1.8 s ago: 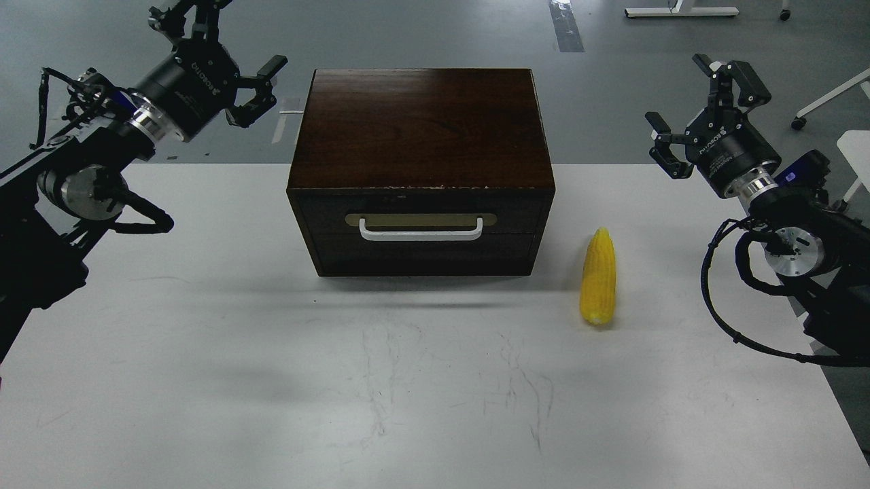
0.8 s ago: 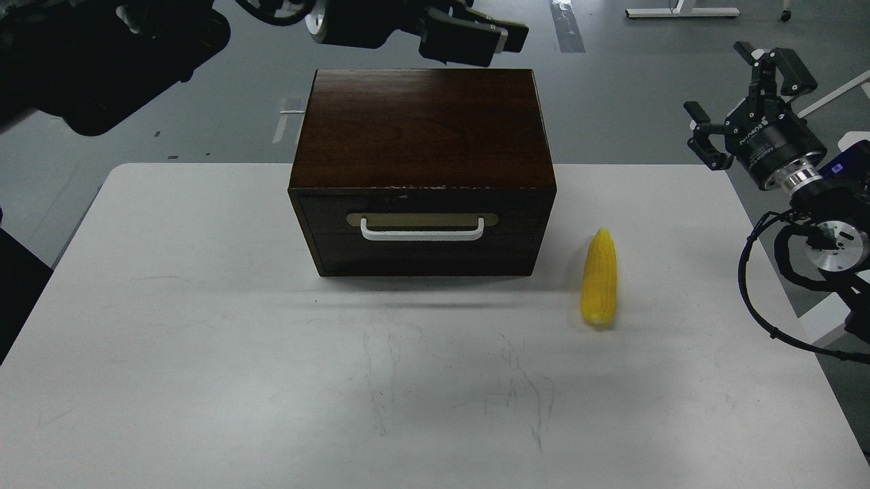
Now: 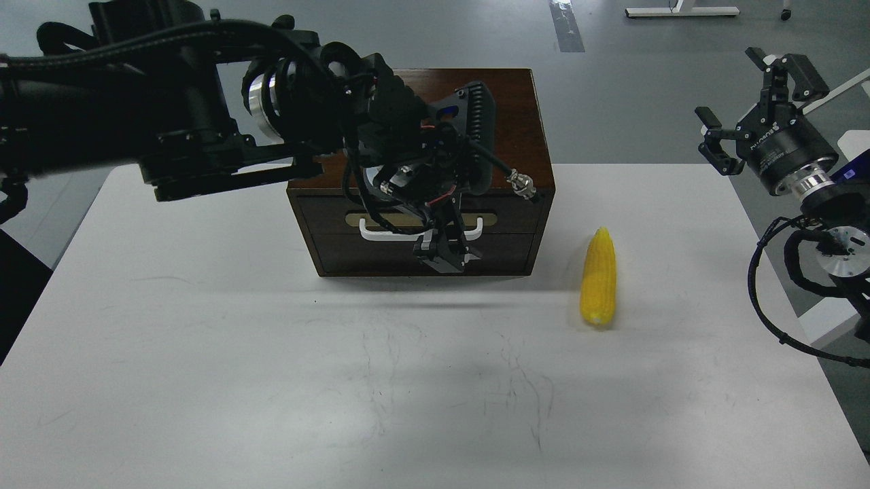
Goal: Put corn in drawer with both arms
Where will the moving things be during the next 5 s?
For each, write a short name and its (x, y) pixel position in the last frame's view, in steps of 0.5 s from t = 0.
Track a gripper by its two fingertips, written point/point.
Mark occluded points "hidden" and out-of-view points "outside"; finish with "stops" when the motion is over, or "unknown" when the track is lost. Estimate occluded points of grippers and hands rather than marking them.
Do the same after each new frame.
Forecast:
wooden drawer with white handle: (421, 225) (421, 225) (421, 225) (421, 225) (421, 225) (421, 225) (421, 225) (422, 233) (422, 244) (423, 252) (423, 254)
robot's left gripper: (477, 246)/(479, 177) (444, 265)/(448, 200) (421, 275)/(426, 213) (411, 277)/(415, 217) (408, 279)/(411, 218) (411, 288)/(416, 227) (406, 293)/(412, 232) (408, 304)/(417, 243) (401, 344)/(416, 280) (398, 378)/(418, 311) (399, 373)/(421, 307)

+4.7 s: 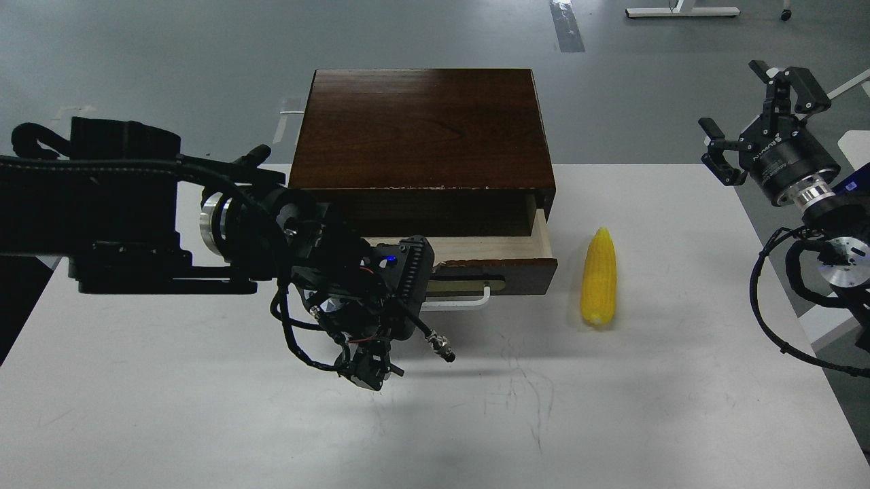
yellow corn cob: (598, 278) (598, 278) (598, 278) (598, 278) (598, 278) (598, 278) (598, 278) (598, 278) (598, 278) (605, 272) (607, 169)
robot's left gripper: (398, 380)/(419, 313) (400, 359)/(422, 292) (476, 301)/(470, 219) outside outside outside/(224, 39) outside/(226, 41) outside/(236, 42) outside/(233, 41) outside/(229, 41) outside/(235, 43)
robot's right gripper: (756, 65)/(707, 117) (760, 64)/(711, 117) (775, 65)/(725, 118) (802, 64)/(750, 119) (825, 46)/(770, 105) (741, 142)/(751, 184) (687, 250)/(721, 270) (605, 259)/(643, 270) (580, 278)/(605, 284) (592, 280)/(593, 280) (633, 170)/(633, 170)

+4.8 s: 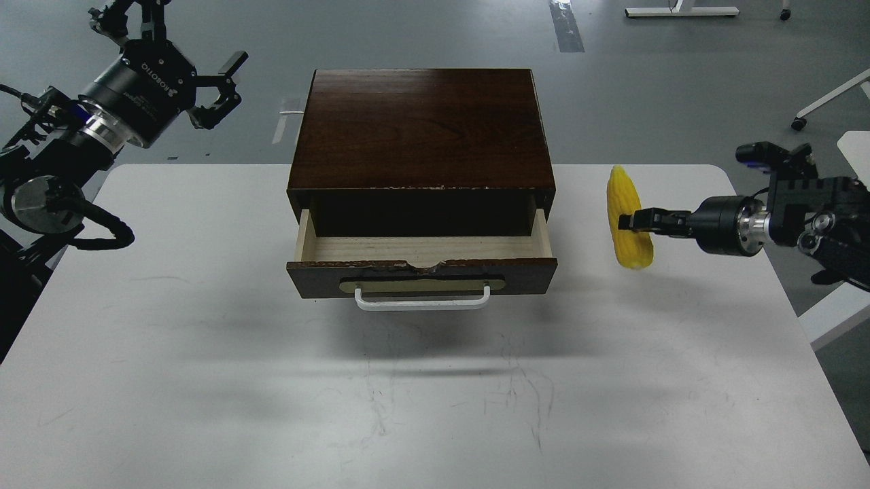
yellow corn cob: (628, 220) (563, 57) (404, 141) (404, 183) (406, 223) (412, 225) (412, 225) (411, 226) (411, 227) (410, 231) (410, 237)
robot's left gripper: outside/(233, 43) outside/(232, 38) outside/(226, 36) outside/(218, 34) stops
robot's right gripper: (624, 231)/(624, 231) (554, 66)/(554, 66) (431, 142)/(431, 142) (411, 212)/(411, 208) (428, 236)/(427, 221) (436, 247)/(434, 219) (436, 247)/(434, 218) (435, 248)/(433, 217) (434, 251)/(432, 215) (432, 253)/(430, 214) (401, 235)/(404, 189)

